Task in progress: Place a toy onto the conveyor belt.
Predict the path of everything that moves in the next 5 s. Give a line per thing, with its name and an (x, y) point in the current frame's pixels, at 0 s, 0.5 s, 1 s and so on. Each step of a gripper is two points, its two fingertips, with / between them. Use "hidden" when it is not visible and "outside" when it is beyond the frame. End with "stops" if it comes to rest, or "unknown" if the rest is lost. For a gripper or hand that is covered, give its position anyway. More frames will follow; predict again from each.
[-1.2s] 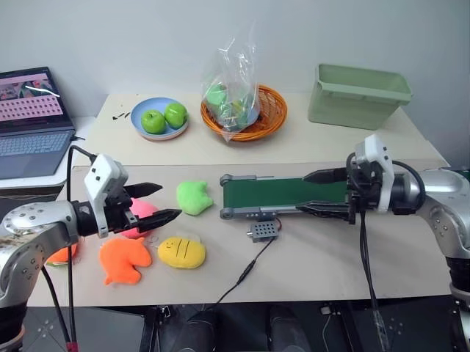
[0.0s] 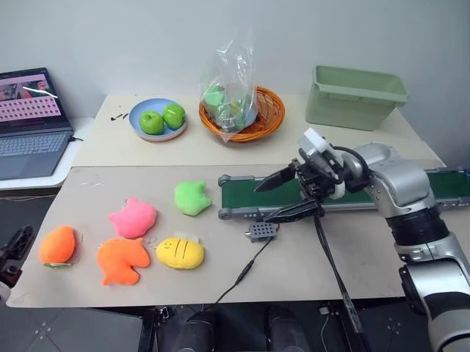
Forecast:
orange carrot plush toy: (57, 246) (57, 246) (57, 246) (38, 226) (100, 200) (182, 175) (227, 167) (236, 179) (241, 184) (267, 183) (301, 180)
left gripper: (29, 226)/(33, 235) (30, 236)/(35, 256) (48, 242)/(51, 272) (38, 232)/(41, 242) (97, 205)/(99, 213) (173, 175)/(176, 185) (219, 164)/(217, 176) (230, 175)/(225, 187) (229, 175)/(225, 192) (217, 159)/(219, 183) (194, 154)/(205, 179)
right gripper: (254, 191)/(263, 219) (257, 187)/(266, 217) (260, 184)/(268, 215) (260, 184)/(268, 215) (262, 183)/(267, 215) (264, 181)/(266, 215) (269, 182)/(270, 213) (297, 175)/(293, 204) (316, 170)/(310, 197) (318, 167)/(311, 194) (311, 167)/(305, 194)

